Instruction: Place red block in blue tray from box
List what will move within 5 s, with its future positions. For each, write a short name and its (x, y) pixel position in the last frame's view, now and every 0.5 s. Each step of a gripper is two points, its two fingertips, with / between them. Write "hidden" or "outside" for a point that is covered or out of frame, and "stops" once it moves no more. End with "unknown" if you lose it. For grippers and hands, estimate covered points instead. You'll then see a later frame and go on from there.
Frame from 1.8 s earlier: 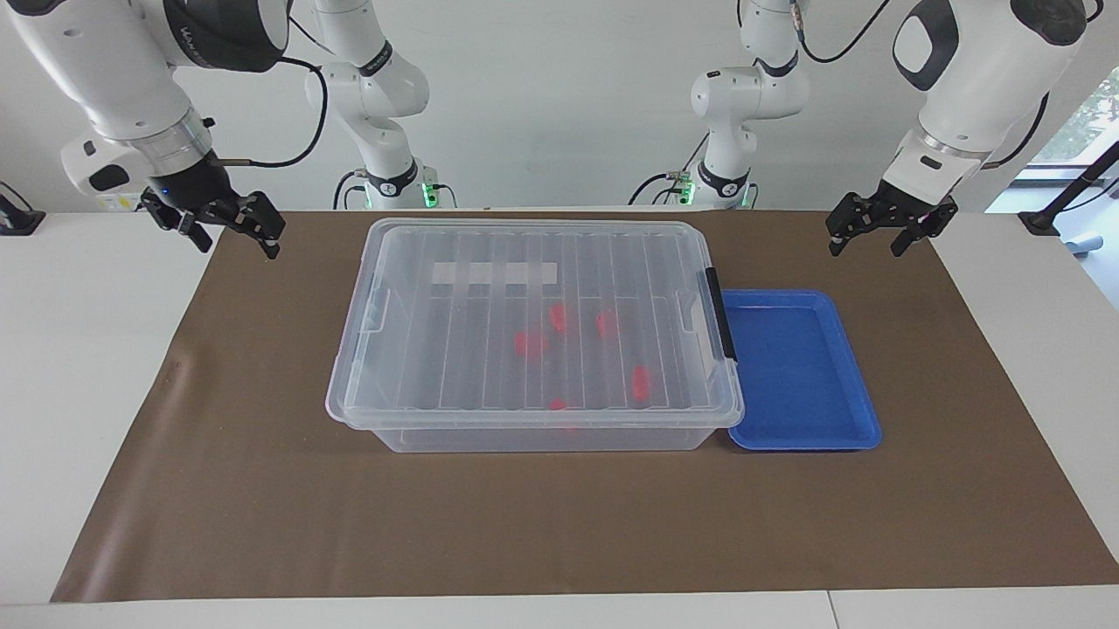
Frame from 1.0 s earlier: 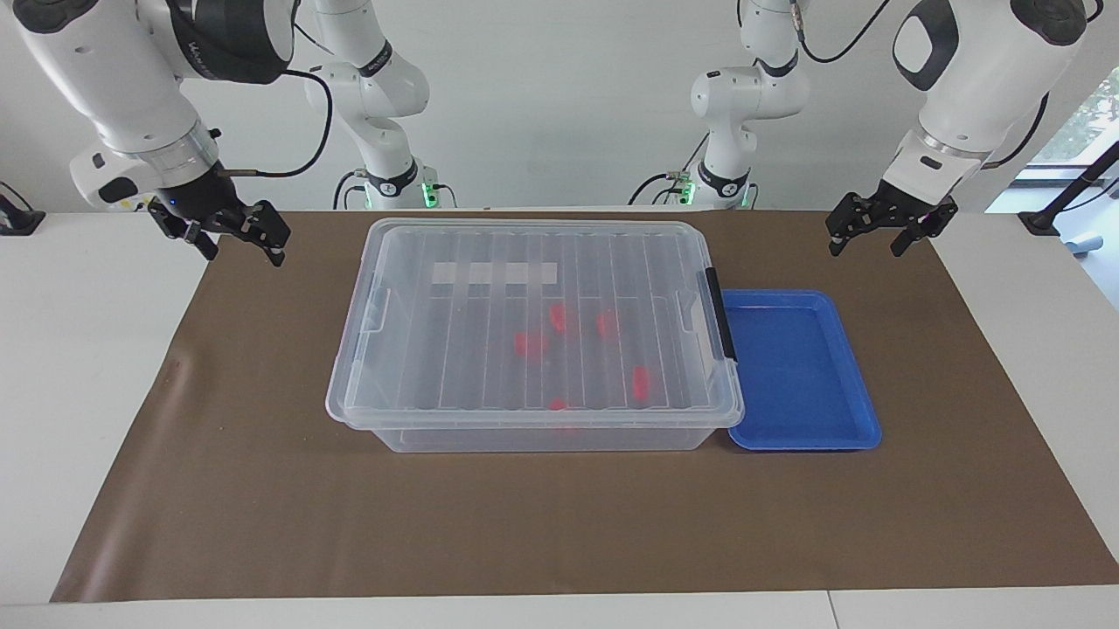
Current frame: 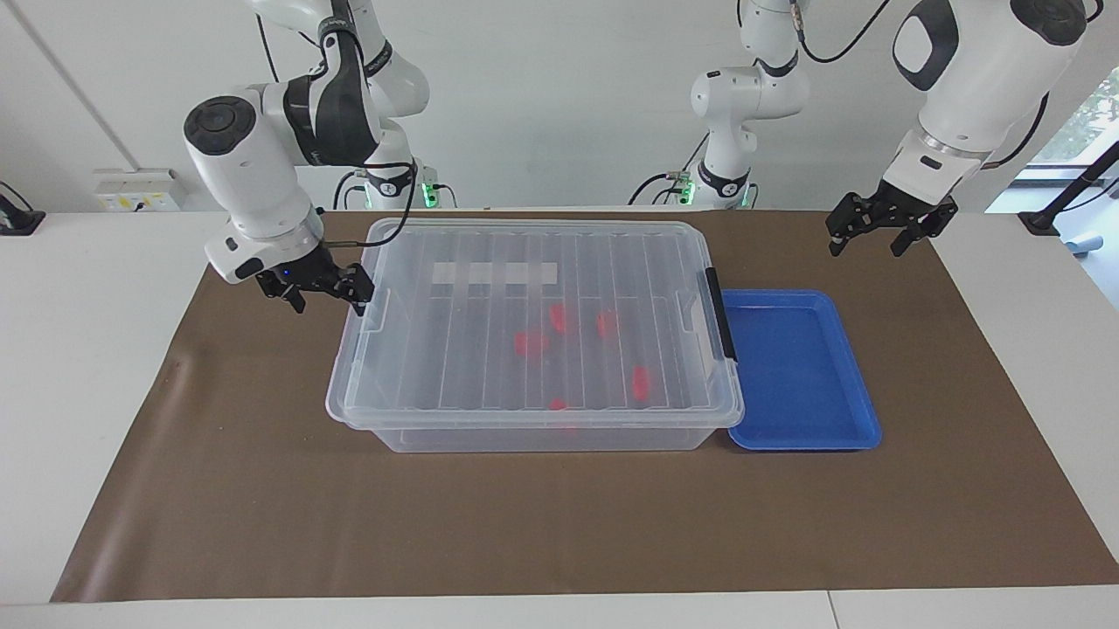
clear plastic box lid: (535, 320) (535, 320) (534, 320) (521, 320) (483, 320) (450, 320) (421, 318) (401, 317) stops
robot's left gripper: (841, 249)/(898, 249) (841, 249)/(898, 249) (841, 249)/(898, 249) (840, 249)/(898, 249) (839, 249)/(896, 249) (838, 249)/(895, 249) (791, 254)/(850, 258) (689, 260)/(746, 268) (631, 307)/(683, 313) (616, 345)/(665, 350) (614, 371)/(661, 376)
robot's right gripper: (304, 308)/(360, 311) (316, 315)/(371, 318) (310, 316)/(364, 319) (286, 321)/(340, 322) (253, 324)/(309, 323) (225, 324)/(281, 321) (199, 323)/(256, 318) (174, 321)/(233, 314) (176, 322)/(234, 315) (180, 285)/(244, 279) (205, 255)/(269, 253)

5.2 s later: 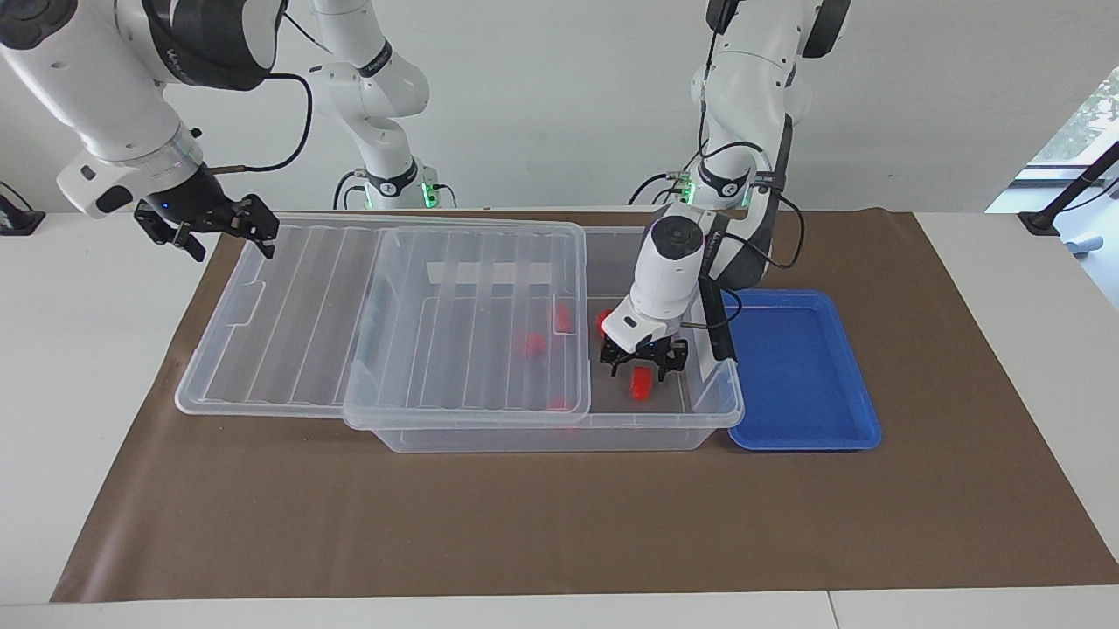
clear plastic box lid: (395, 316) (395, 316) (395, 316) (395, 316) (395, 316) (395, 316) (395, 316) (401, 316) (432, 318) (466, 320) (489, 320)
red block: (640, 383) (640, 382) (655, 356) (681, 313) (754, 314) (809, 342) (795, 364) (789, 374) stops
robot's left gripper: (614, 373)/(660, 378) (632, 380)/(649, 382) (645, 352)/(663, 353) (667, 309)/(686, 309) (748, 311)/(767, 310) (799, 339)/(818, 337) (785, 363)/(802, 363) (778, 371)/(795, 370) (770, 365)/(817, 364) (794, 325)/(847, 323) (817, 280)/(874, 277)
robot's right gripper: (203, 255)/(268, 253) (203, 256)/(268, 254) (201, 257)/(266, 255) (191, 273)/(227, 273) (181, 285)/(182, 285) (189, 312)/(189, 312) (204, 318)/(205, 318) (217, 317)/(218, 317) (247, 322)/(248, 322) (278, 325)/(279, 325) (298, 326)/(298, 326)

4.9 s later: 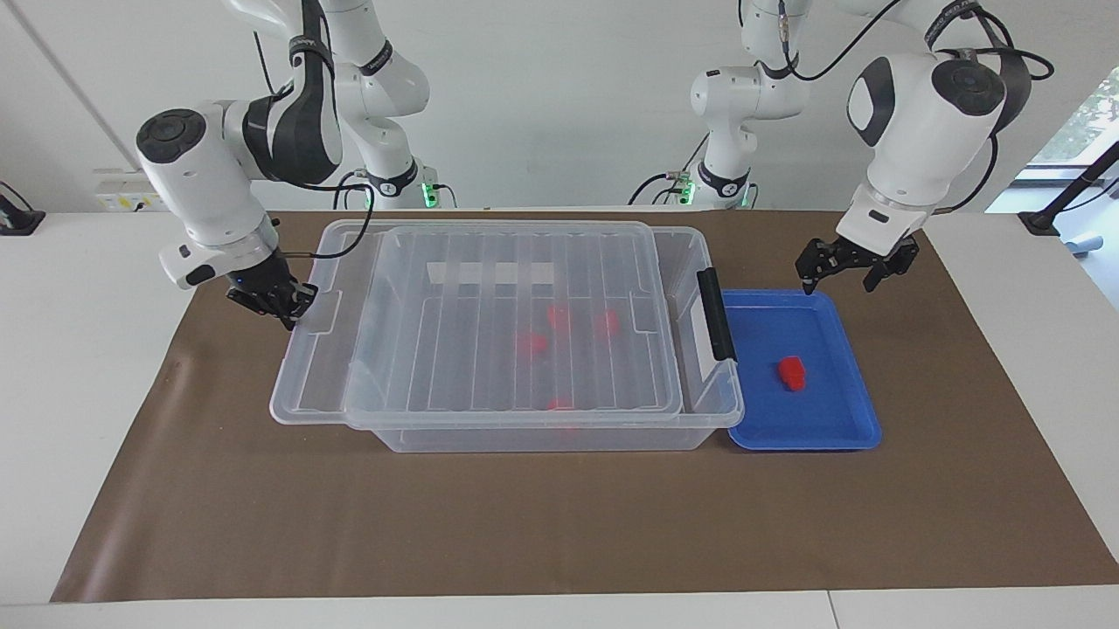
clear plastic box lid: (483, 320) (506, 320) (512, 320) (522, 320) (535, 320) stops
robot's left gripper: (812, 291)/(868, 288) (831, 263)/(888, 260) (862, 235)/(920, 233) (854, 230)/(912, 229) (847, 220)/(904, 219) stops
robot's right gripper: (293, 326)/(293, 326) (315, 326)/(316, 326) (324, 326)/(324, 326) (336, 324)/(337, 324) (343, 324)/(343, 324) (345, 323)/(345, 323) (345, 323)/(346, 323) (340, 310)/(341, 310) (276, 251)/(283, 252) (233, 235)/(287, 240) (236, 233)/(297, 238)

